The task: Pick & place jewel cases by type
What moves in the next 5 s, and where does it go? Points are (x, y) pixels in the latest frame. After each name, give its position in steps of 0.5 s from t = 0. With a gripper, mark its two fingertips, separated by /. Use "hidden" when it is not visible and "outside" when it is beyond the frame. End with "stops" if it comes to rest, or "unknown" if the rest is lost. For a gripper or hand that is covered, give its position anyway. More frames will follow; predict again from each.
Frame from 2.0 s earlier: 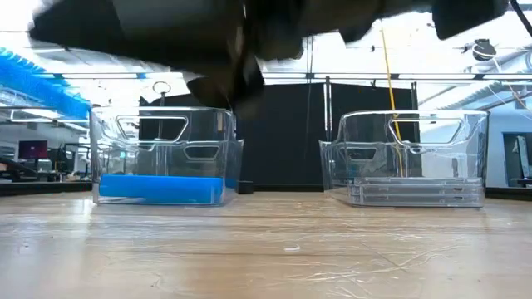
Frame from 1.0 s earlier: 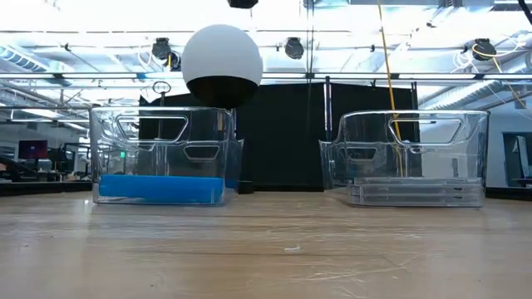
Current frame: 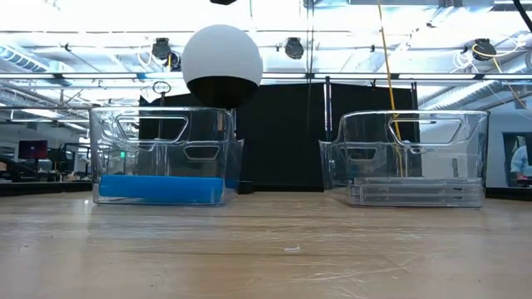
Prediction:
blue plastic disc case: hidden hidden (191, 19) (186, 58) (179, 87) (172, 116) (165, 116) (170, 135) (172, 140) (170, 142) (162, 152)
clear plastic bin: (165, 155) (165, 155) (165, 155) (165, 155) (162, 155) (160, 155) (155, 155) stops
right gripper: outside outside outside (215, 30)/(220, 36) (208, 61)/(214, 66) (202, 91)/(208, 96) (197, 91)/(205, 98) (209, 110)/(216, 115) (214, 115)/(222, 122) (215, 112)/(225, 126) (222, 111)/(230, 129)

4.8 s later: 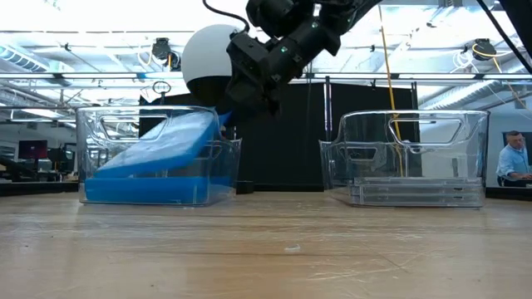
blue plastic disc case: (166, 145) (156, 163) (152, 170) stops
right gripper: (216, 110)/(226, 126) (230, 112)/(235, 132) (234, 32)/(233, 50) outside (379, 15)/(382, 19) (404, 19)/(407, 24) (414, 37)/(416, 42) (419, 37)/(420, 41) (417, 45)/(419, 49) (415, 53)/(417, 58) (414, 58)/(416, 63)

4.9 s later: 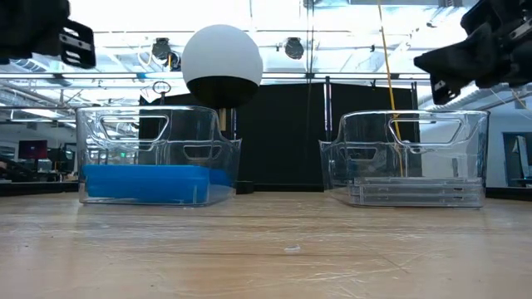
left gripper: (67, 7)/(66, 13) (93, 32)/(92, 37) (114, 54)/(114, 59) (116, 82)/(115, 87) (125, 87)/(123, 92) (120, 70)/(119, 75) (103, 54)/(103, 60) (86, 38)/(86, 44) (91, 41)/(91, 47) (99, 52)/(99, 57) (107, 63)/(106, 68)
right gripper: (414, 60)/(416, 65) (414, 51)/(416, 56) (416, 43)/(417, 48) (416, 60)/(418, 65) (409, 53)/(411, 58) (417, 33)/(419, 38) (435, 21)/(436, 26) (453, 8)/(454, 14) (431, 7)/(432, 12) (432, 19)/(433, 24) (433, 31)/(435, 36)

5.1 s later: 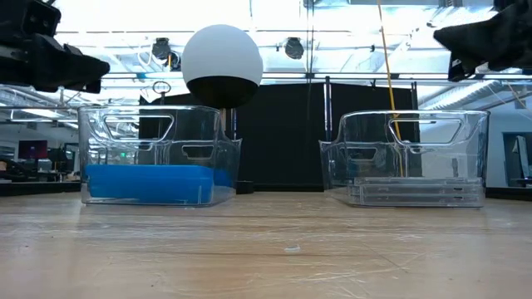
left gripper: (109, 66)/(108, 71) (116, 80)/(114, 85) stops
right gripper: (433, 33)/(435, 38) (423, 46)/(424, 51) stops

